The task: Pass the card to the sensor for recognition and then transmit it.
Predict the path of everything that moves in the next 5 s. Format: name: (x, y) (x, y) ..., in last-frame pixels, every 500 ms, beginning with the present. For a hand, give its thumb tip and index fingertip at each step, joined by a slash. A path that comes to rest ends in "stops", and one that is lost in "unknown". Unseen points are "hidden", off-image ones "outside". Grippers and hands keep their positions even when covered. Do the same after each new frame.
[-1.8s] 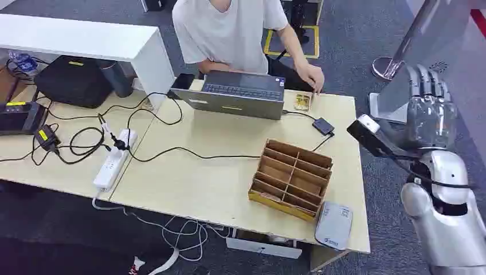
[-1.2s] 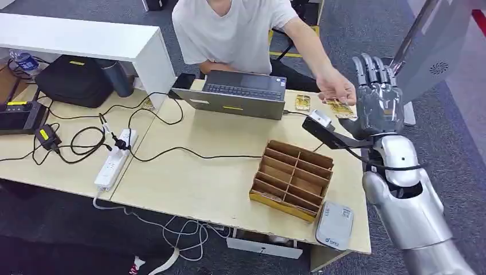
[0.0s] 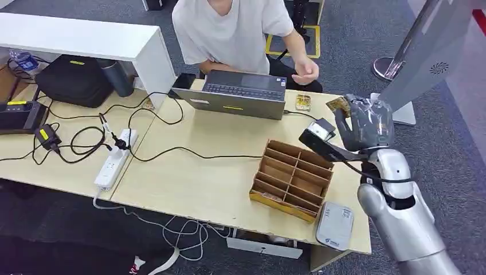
gold patterned card: (339, 106) (374, 151) (383, 169) (356, 197) (351, 211) (351, 213) (360, 142) (351, 112) (314, 58) (310, 67) (305, 87)
robot hand: (339, 111)/(349, 97) (377, 155)/(384, 147) (385, 174)/(394, 165) (357, 201)/(363, 193) (351, 214)/(356, 207) (351, 217)/(356, 209) (359, 147)/(368, 137) (351, 117)/(358, 106) (314, 64)/(320, 50) (308, 78)/(311, 60) (308, 154)/(324, 117)
seated person's right hand (as seen in image): (310, 72)/(302, 83) (267, 49)/(264, 58) (261, 5)/(267, 1) (259, 4)/(265, 1) (259, 5)/(266, 1) (260, 6)/(266, 1) (264, 4)/(270, 0) (327, 75)/(320, 94) (314, 53)/(315, 71) (308, 74)/(304, 84) (306, 86)/(310, 92)
seated person's left hand (as seen in image): (235, 71)/(243, 75) (267, 74)/(273, 77) (264, 73)/(269, 77) (263, 73)/(269, 77) (263, 73)/(269, 77) (263, 73)/(269, 77) (263, 73)/(269, 77) (262, 72)/(268, 77) (256, 70)/(262, 75) stops

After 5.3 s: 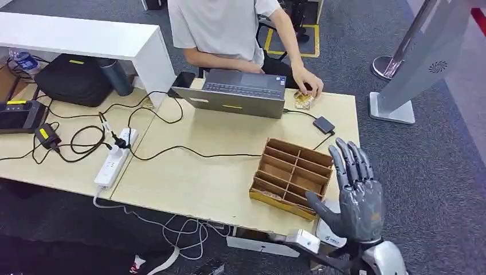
robot hand: (308, 194)/(332, 147) (296, 232)/(317, 185) (286, 245)/(296, 198) (286, 237)/(289, 194) (291, 229)/(294, 187) (299, 224)/(307, 182) (293, 226)/(299, 182) (296, 225)/(302, 182) (299, 224)/(306, 182) (300, 219)/(305, 193) (302, 214)/(305, 203)
seated person's right hand (as seen in image): (305, 92)/(313, 97) (297, 96)/(307, 104) (295, 98)/(307, 106) (296, 92)/(308, 96) (298, 81)/(308, 78) (298, 79)/(307, 75) (298, 78)/(307, 74) (302, 83)/(312, 82) (306, 89)/(319, 91) (300, 88)/(313, 91) (293, 88)/(308, 90)
seated person's left hand (as seen in image): (259, 70)/(264, 74) (259, 70)/(264, 74) (259, 70)/(264, 74) (250, 71)/(256, 76) (233, 73)/(240, 78) (232, 73)/(239, 78) (235, 72)/(242, 78) (243, 71)/(249, 76) (251, 70)/(257, 74) (246, 68)/(252, 73) (240, 67)/(246, 72)

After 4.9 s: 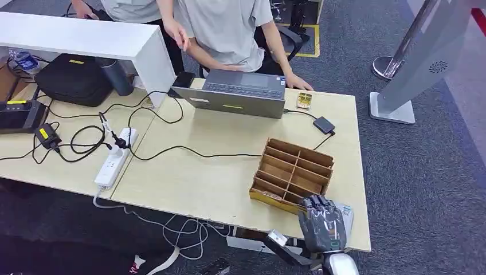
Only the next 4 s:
gold patterned card: (305, 210) (306, 211) (307, 213) (306, 204) (302, 169) (303, 132) (304, 103) (302, 104) (302, 95)
robot hand: (301, 214)/(305, 203) (305, 214)/(307, 203) (308, 213)/(310, 203) (308, 202)/(309, 193) (306, 163)/(307, 153) (304, 126)/(305, 114) (304, 97)/(306, 86) (301, 101)/(303, 89) (304, 103)/(305, 71)
seated person's right hand (as seen in image): (293, 88)/(308, 90) (295, 88)/(309, 90) (296, 88)/(310, 90) (297, 88)/(311, 90) (298, 88)/(312, 89) (300, 85)/(312, 87) (288, 84)/(306, 90) (295, 106)/(306, 106) (296, 93)/(306, 93)
seated person's left hand (as seen in image): (241, 67)/(246, 72) (239, 69)/(245, 74) (237, 72)/(244, 77) (236, 73)/(243, 78) (236, 73)/(243, 78) (236, 73)/(242, 78) (232, 74)/(239, 79) stops
standing person's right hand (as seen in image): (180, 46)/(185, 50) (167, 41)/(172, 50) (154, 37)/(160, 51) (146, 35)/(152, 51) stops
standing person's left hand (as seen in image): (97, 18)/(86, 24) (97, 22)/(88, 29) (97, 26)/(90, 33) (96, 29)/(91, 36) stops

